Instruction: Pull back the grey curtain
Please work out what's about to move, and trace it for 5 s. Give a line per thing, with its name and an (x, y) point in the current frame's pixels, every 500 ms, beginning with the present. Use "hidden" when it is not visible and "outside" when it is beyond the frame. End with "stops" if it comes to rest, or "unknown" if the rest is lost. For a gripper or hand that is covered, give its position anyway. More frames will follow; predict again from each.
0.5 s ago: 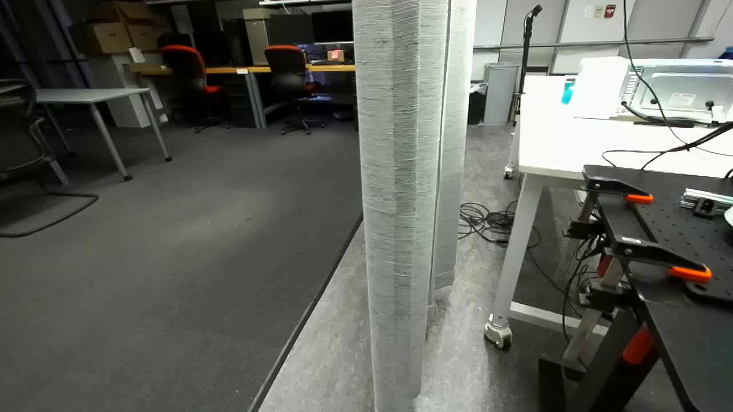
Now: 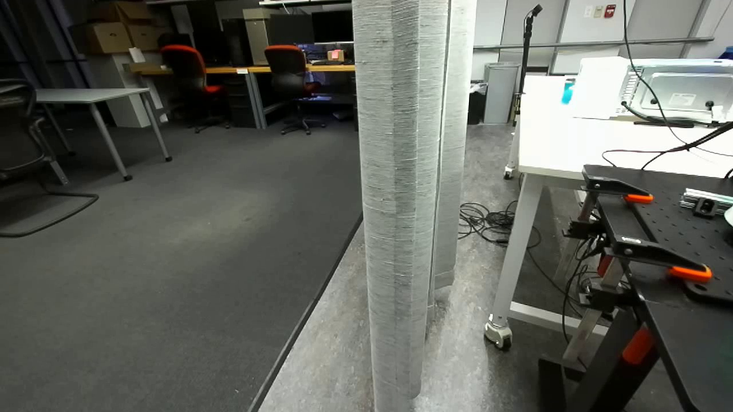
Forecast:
grey curtain: (409, 179) (409, 179) (409, 179) (409, 179) (409, 179) (407, 179) (402, 179) (397, 179) (400, 178) (409, 175) (423, 165)

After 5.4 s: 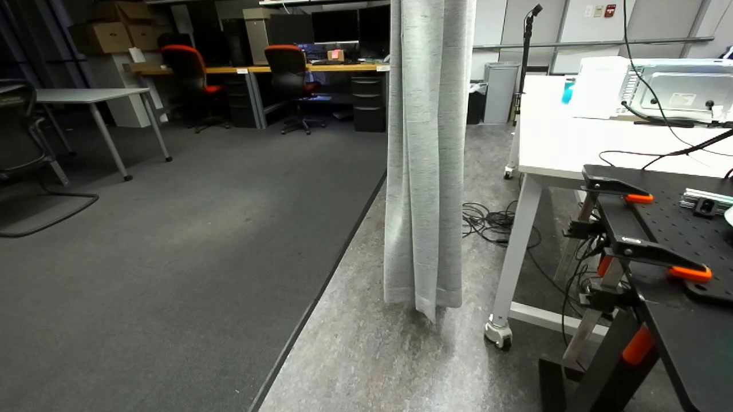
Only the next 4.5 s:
grey curtain: (427, 153) (438, 142) (442, 137) (449, 137) (455, 137) (439, 141) (419, 145) (399, 149) (396, 159) (408, 163)

